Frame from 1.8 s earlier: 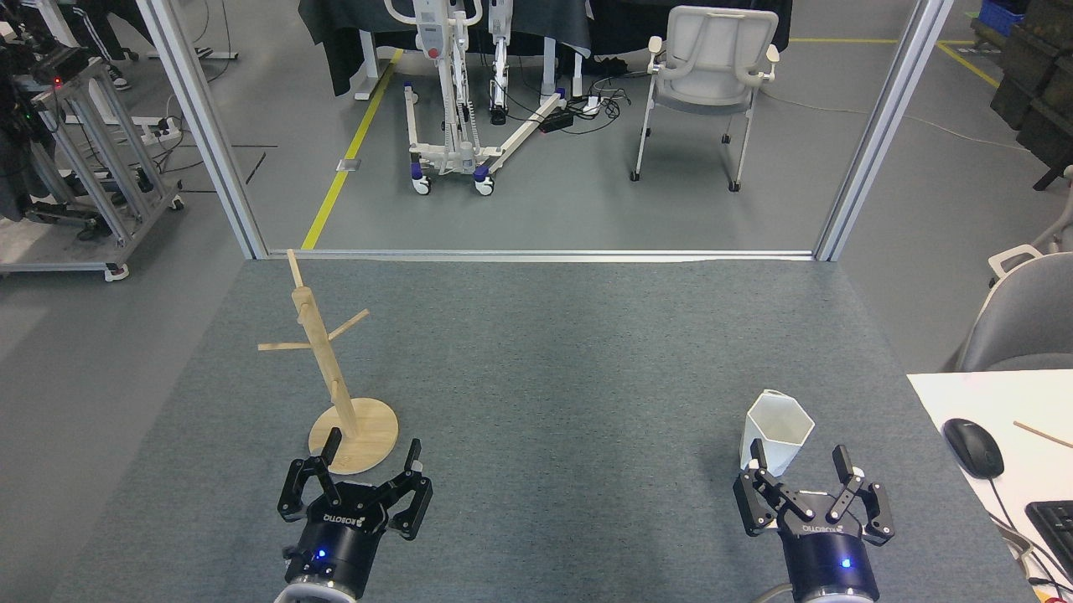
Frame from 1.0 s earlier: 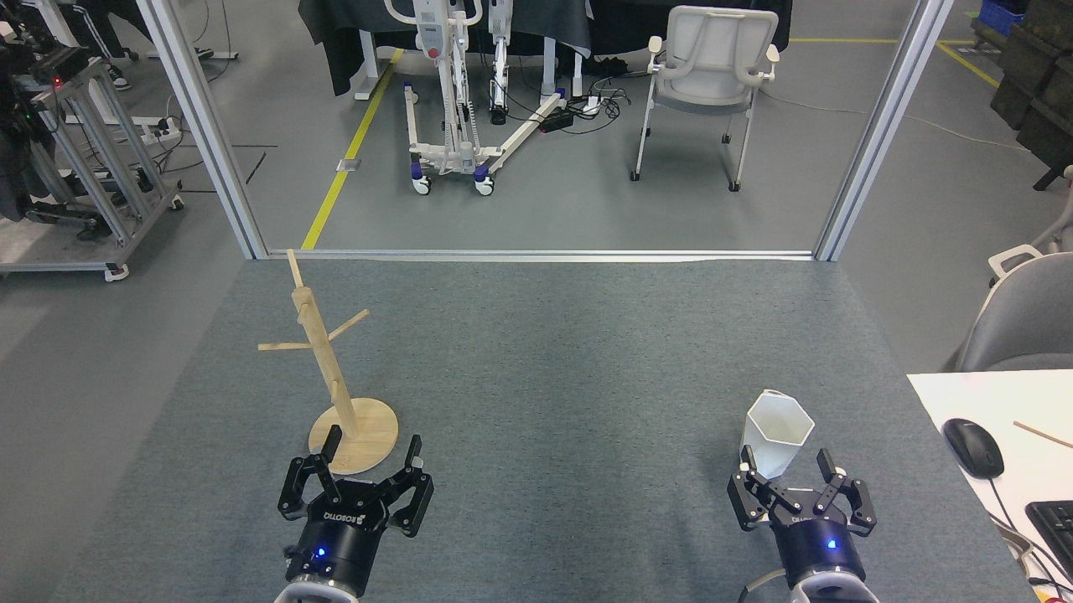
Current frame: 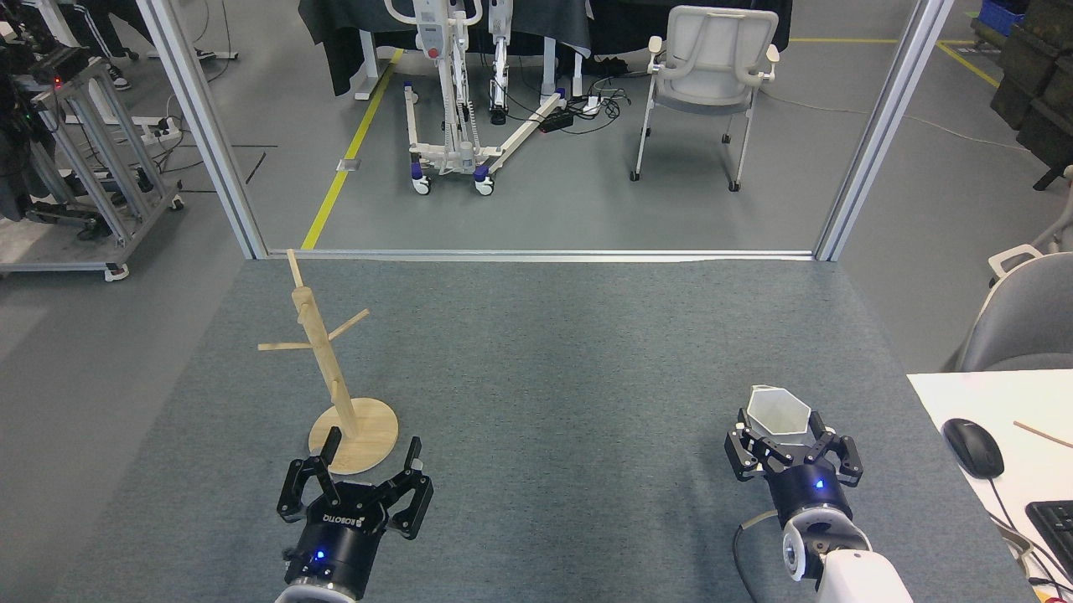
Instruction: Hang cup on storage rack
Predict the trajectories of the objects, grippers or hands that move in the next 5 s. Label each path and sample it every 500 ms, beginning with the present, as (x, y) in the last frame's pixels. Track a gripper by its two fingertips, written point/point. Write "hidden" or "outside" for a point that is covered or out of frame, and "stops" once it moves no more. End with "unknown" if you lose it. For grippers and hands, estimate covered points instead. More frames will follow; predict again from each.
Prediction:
white hexagonal cup: (775, 430) (778, 432) (778, 431) (775, 426) (772, 422) (772, 415) (734, 418) (645, 382) (582, 358) (568, 353) (564, 351)
robot's left gripper: (343, 428)/(415, 437) (343, 430)/(415, 439) (343, 430)/(416, 440) (343, 429)/(416, 439) (343, 430)/(415, 439) (346, 431)/(418, 441) (372, 436)/(442, 450) (464, 455)/(532, 476) (491, 445)/(555, 463) (523, 436)/(585, 448) (521, 407)/(587, 418)
robot's right gripper: (813, 417)/(748, 414) (820, 419)/(755, 417) (816, 412)/(752, 410) (802, 406)/(752, 405) (780, 404)/(771, 404) (785, 381)/(779, 382) (753, 404)/(753, 404) (637, 359)/(637, 359) (581, 340)/(581, 340) (564, 331)/(564, 331) (568, 332)/(568, 332)

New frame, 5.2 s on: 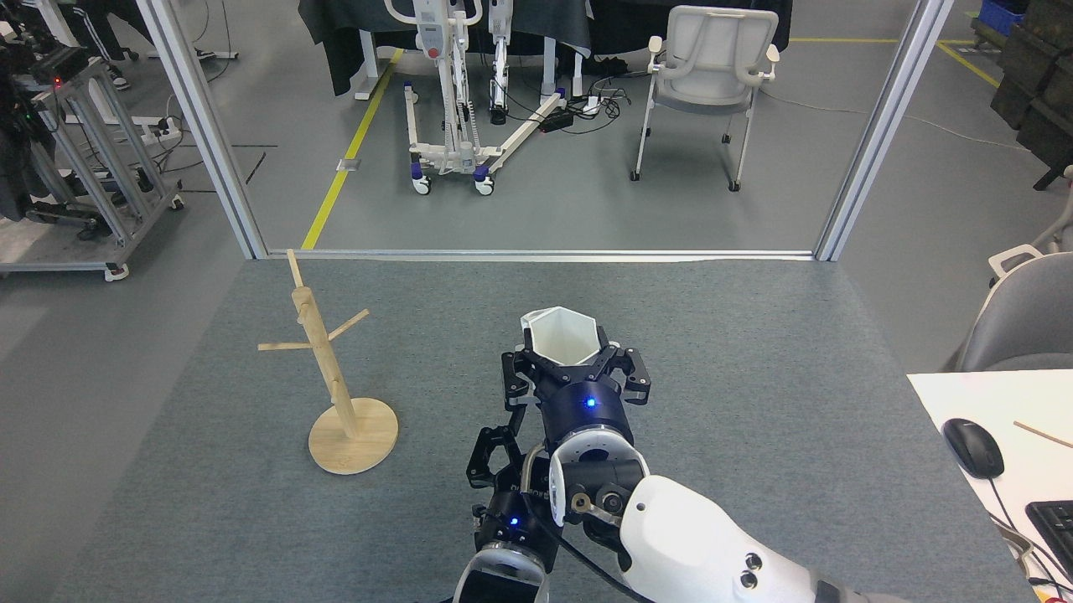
robot's left gripper: (527, 400)/(594, 412) (532, 384)/(596, 397) (527, 355)/(589, 366) (544, 352)/(573, 357) (551, 357)/(577, 361) (552, 359)/(577, 363) (549, 360)/(576, 364) (550, 358)/(576, 362) (550, 361)/(577, 366) (551, 363)/(578, 368) (561, 360)/(590, 366)
robot's right gripper: (567, 330)/(567, 330) (558, 328)/(558, 328) (551, 326)/(551, 326) (568, 332)/(537, 333) (581, 341)/(527, 343) (568, 344)/(553, 345) stops

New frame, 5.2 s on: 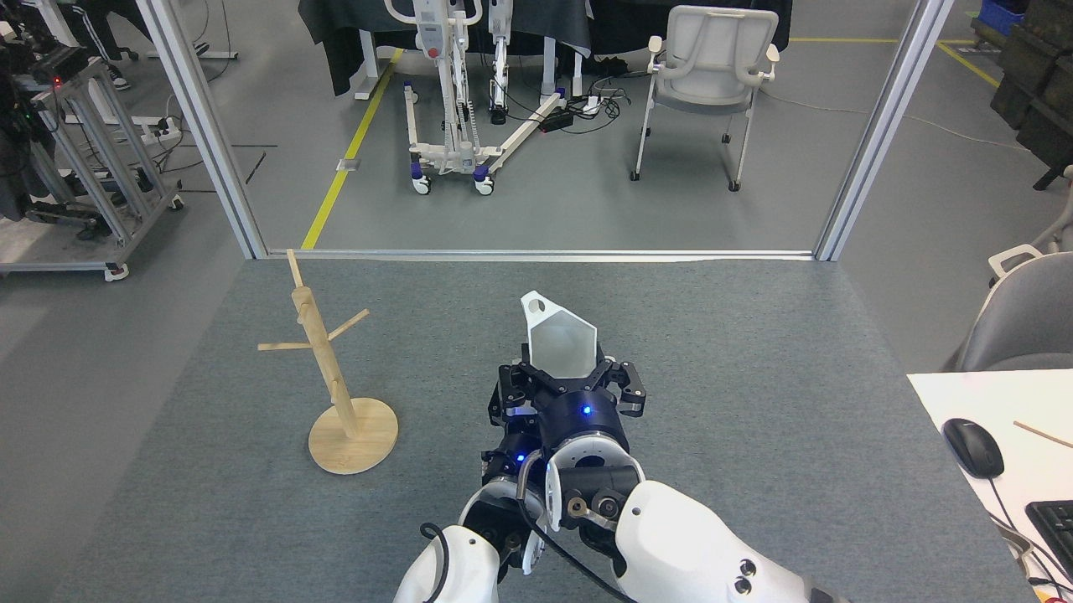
white hexagonal cup: (562, 345) (559, 344) (572, 329) (584, 320) (577, 350) (581, 362) (576, 366) (571, 367) stops
robot's left gripper: (561, 359)/(591, 366) (536, 361)/(604, 376) (530, 377)/(597, 391) (533, 388)/(599, 402) (542, 395)/(606, 413) (544, 400)/(607, 418) (542, 371)/(607, 387) (557, 367)/(592, 374) (564, 369)/(586, 374) (569, 366)/(588, 370) (573, 364)/(590, 368)
robot's right gripper: (566, 350)/(558, 350) (566, 349)/(557, 349) (576, 316)/(567, 316) (595, 322)/(587, 321) (589, 353)/(581, 353) (594, 361)/(587, 361) (591, 377)/(584, 377) (579, 385)/(572, 384) (606, 386)/(548, 384) (602, 371)/(532, 373) (612, 300)/(540, 299)

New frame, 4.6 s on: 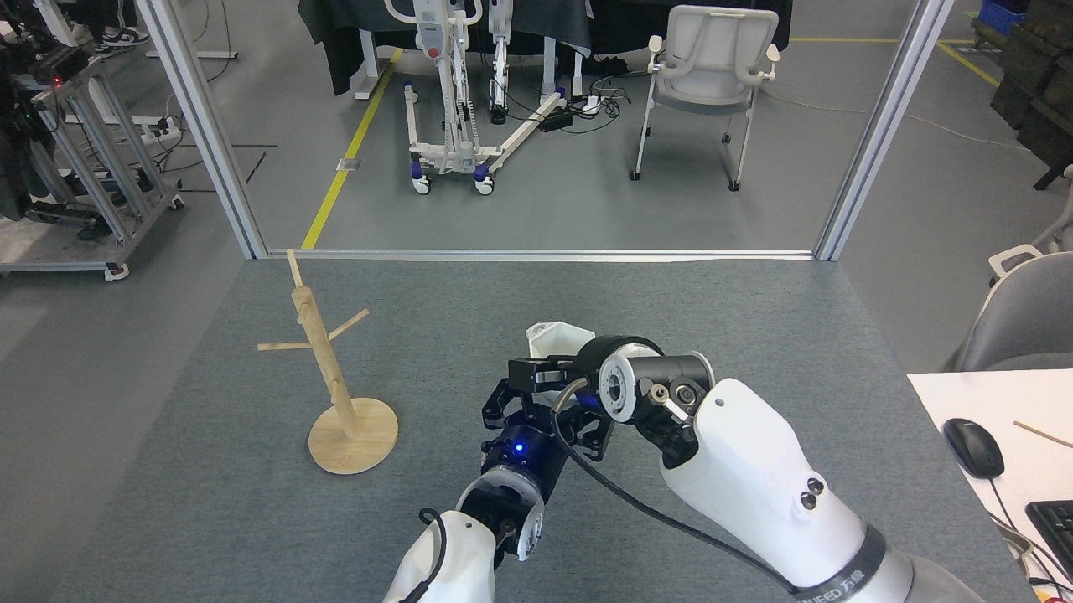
white hexagonal cup: (565, 365) (567, 362) (565, 372) (525, 421) (390, 439) (314, 436) (271, 430) (266, 409) (266, 387) (284, 387) (291, 388)
robot's left gripper: (569, 364)/(589, 369) (574, 356)/(592, 360) (575, 362)/(593, 366) (531, 406)/(551, 413) (392, 419)/(414, 425) (291, 412)/(315, 417) (277, 412)/(298, 422) (267, 391)/(288, 401) (266, 367)/(287, 378) (281, 369)/(301, 380) (269, 365)/(334, 401)
robot's right gripper: (601, 367)/(530, 369) (642, 253)/(568, 247) (785, 194)/(708, 185) (884, 352)/(805, 345) (900, 425)/(821, 411) (894, 437)/(816, 425) (888, 434)/(811, 422) (886, 436)/(810, 425) (881, 432)/(806, 420) (872, 433)/(797, 421) (869, 434)/(795, 421)

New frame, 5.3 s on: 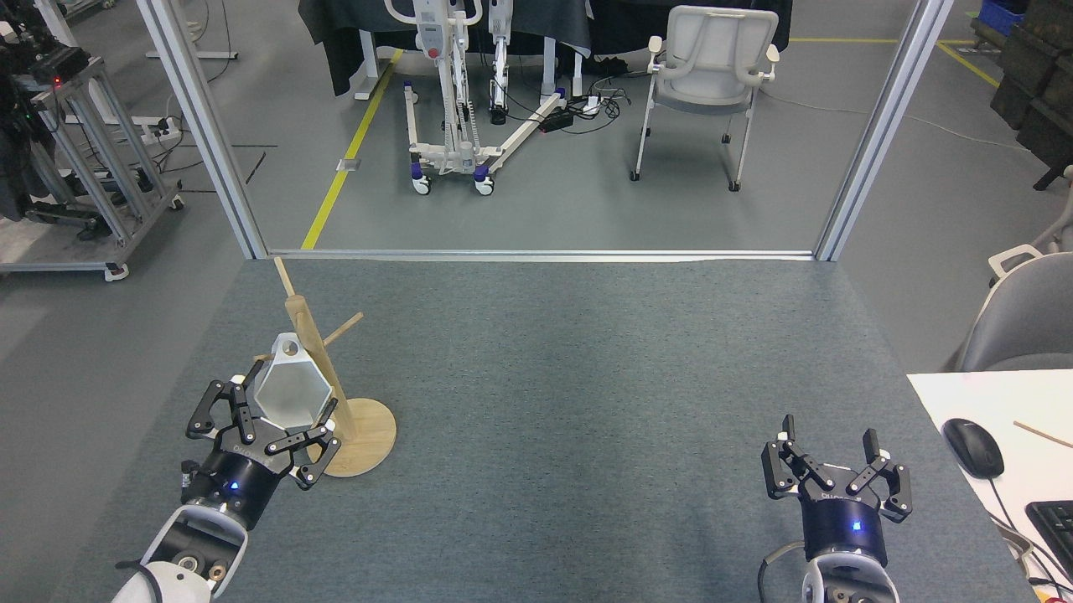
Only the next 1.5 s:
robot's left gripper: (267, 363)/(334, 397) (222, 377)/(299, 396) (302, 388)/(375, 401) (423, 409)/(490, 417)
robot's right gripper: (870, 434)/(795, 421) (873, 425)/(798, 412) (893, 406)/(814, 392) (915, 407)/(840, 384)

